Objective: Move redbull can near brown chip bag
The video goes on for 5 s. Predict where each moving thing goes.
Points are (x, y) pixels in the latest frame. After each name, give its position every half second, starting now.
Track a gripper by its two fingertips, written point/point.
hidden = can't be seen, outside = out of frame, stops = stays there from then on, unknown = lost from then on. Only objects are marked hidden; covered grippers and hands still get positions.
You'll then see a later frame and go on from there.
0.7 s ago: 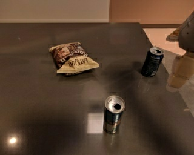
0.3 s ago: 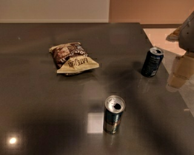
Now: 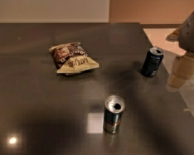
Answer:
Red Bull can: (114, 114) (114, 114) (114, 114) (114, 114) (114, 114) (114, 114) (114, 114) (109, 103) (105, 91) (97, 79) (92, 74)
robot gripper: (167, 39)/(171, 90) (151, 44)/(161, 97) (133, 53)/(151, 108) (117, 66)/(141, 122) (103, 79)/(135, 138) (103, 89)/(126, 132) (103, 98)/(117, 125) (100, 87)/(111, 111) (98, 76)/(105, 97) (92, 63)/(97, 83) (87, 58)/(90, 75)

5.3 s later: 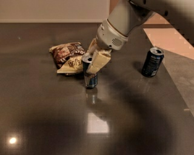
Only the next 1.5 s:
Red Bull can: (90, 71) (89, 68) (89, 67) (89, 67)
robot gripper: (85, 56)/(87, 72) (85, 55)/(87, 70) (84, 54)/(86, 69) (84, 54)/(86, 68)

